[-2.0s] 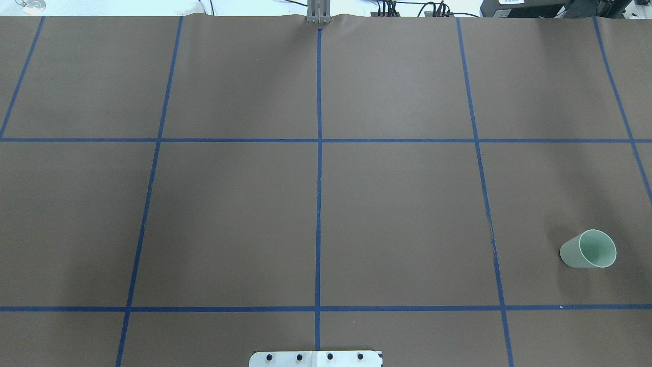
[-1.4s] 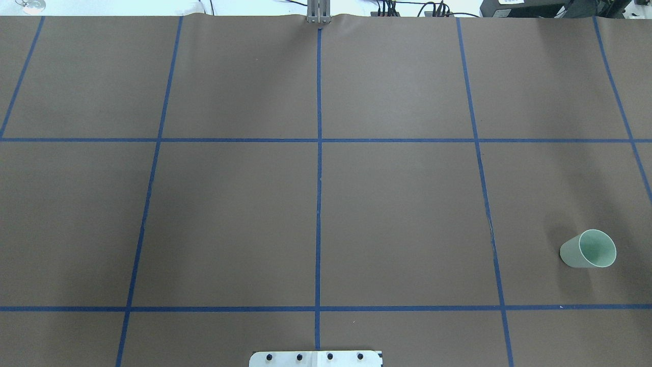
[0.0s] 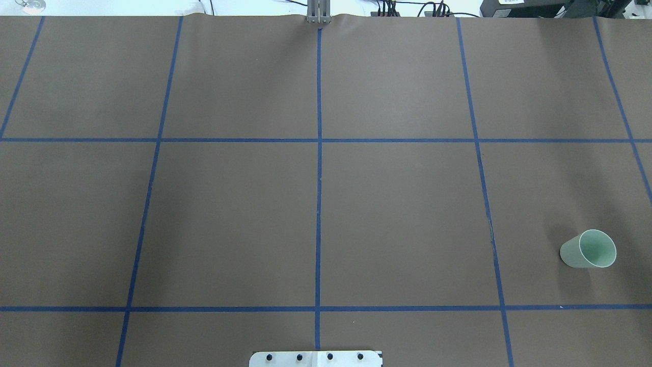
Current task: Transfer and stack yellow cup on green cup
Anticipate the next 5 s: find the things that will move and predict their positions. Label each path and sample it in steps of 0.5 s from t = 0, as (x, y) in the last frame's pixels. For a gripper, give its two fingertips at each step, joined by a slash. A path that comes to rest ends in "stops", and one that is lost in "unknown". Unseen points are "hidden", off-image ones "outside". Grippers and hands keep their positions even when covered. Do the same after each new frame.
robot's right gripper: outside outside outside outside outside (651, 132)/outside (632, 140)/outside (621, 144)/outside stops

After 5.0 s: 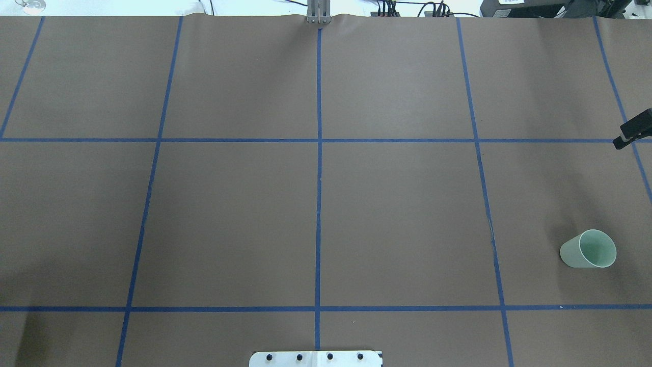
yellow cup: hidden hidden hidden hidden hidden hidden (42, 97) (170, 76) (265, 112) (286, 127) (308, 144)
robot's left gripper: outside outside outside outside outside outside (63, 89)/(91, 85) (167, 73)/(192, 75) (265, 111)/(287, 121) (295, 127)/(312, 146) (312, 139)/(330, 159)
robot's right gripper: (617, 146)/outside (617, 146)/outside (616, 146)/outside (615, 145)/(651, 144) (614, 143)/(650, 142) (604, 134)/(638, 131) (547, 108)/(583, 107) (486, 94)/(525, 97) (435, 96)/(474, 102) (393, 115)/(431, 124) (368, 121)/(407, 131)

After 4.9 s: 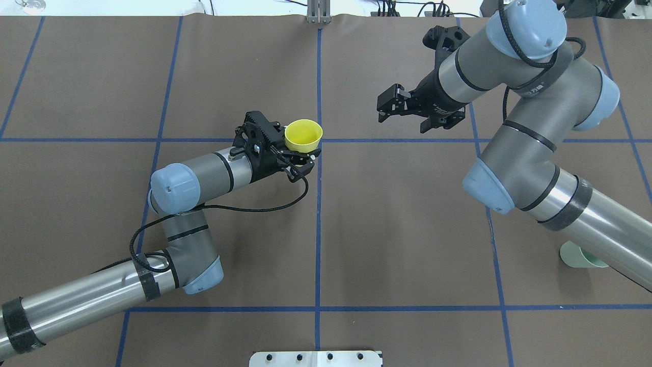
yellow cup: (303, 140) (325, 157) (332, 156) stops
robot's left gripper: (309, 135)/(326, 156) (325, 148)/(344, 168) (333, 146)/(352, 166) stops
robot's right gripper: (373, 120)/(411, 130) (353, 126)/(392, 137) (344, 145)/(380, 154) (346, 156)/(376, 163) (346, 160)/(372, 167) (340, 154)/(366, 164) (335, 149)/(359, 158) (338, 146)/(354, 152) (342, 145)/(354, 150) (343, 147)/(356, 152) (346, 150)/(352, 152)

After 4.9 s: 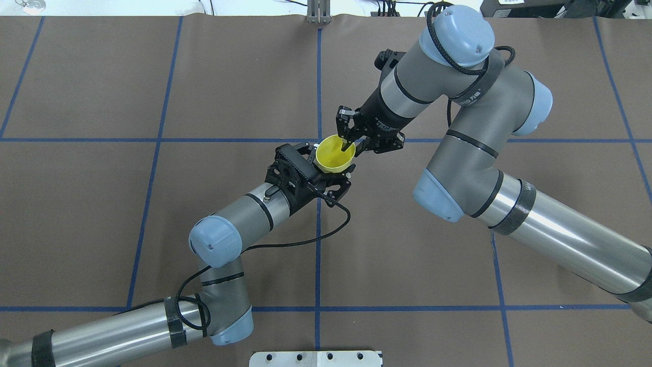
yellow cup: (334, 156) (334, 154) (340, 151) (395, 122) (431, 104) (572, 135) (618, 189) (618, 211) (617, 227) (616, 234) (616, 235)
robot's left gripper: (333, 145)/(354, 165) (330, 143)/(360, 170) (332, 142)/(362, 169) (332, 142)/(363, 169) (305, 114)/(339, 137) (251, 74)/(286, 85) (199, 48)/(234, 55) (161, 44)/(197, 46) (154, 42)/(190, 44) stops
robot's right gripper: (345, 149)/(353, 152) (347, 149)/(351, 151) (365, 148)/(367, 149) (412, 126)/(413, 127) (493, 97)/(495, 98) (599, 132)/(600, 132) outside outside (635, 219)/(637, 219) (636, 225)/(638, 224) (637, 226)/(638, 226)

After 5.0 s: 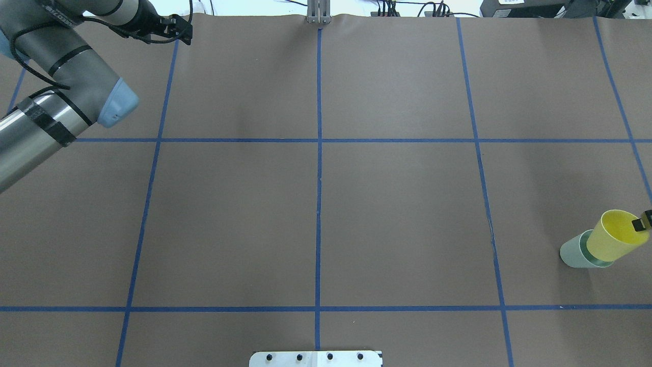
yellow cup: (616, 236) (614, 237) (609, 241) (603, 244) (598, 247) stops
robot's left gripper: (154, 42)/(191, 43) (155, 41)/(191, 42) (151, 43)/(188, 44) (113, 42)/(151, 45) (32, 83)/(69, 89) outside/(34, 125) outside/(5, 134) outside outside outside outside
robot's right gripper: (637, 226)/(638, 226) (634, 227)/(639, 226) (622, 226)/outside (614, 169)/outside (607, 130)/(646, 131) (606, 121)/(645, 123) (612, 112)/outside (632, 115)/outside (645, 127)/outside stops

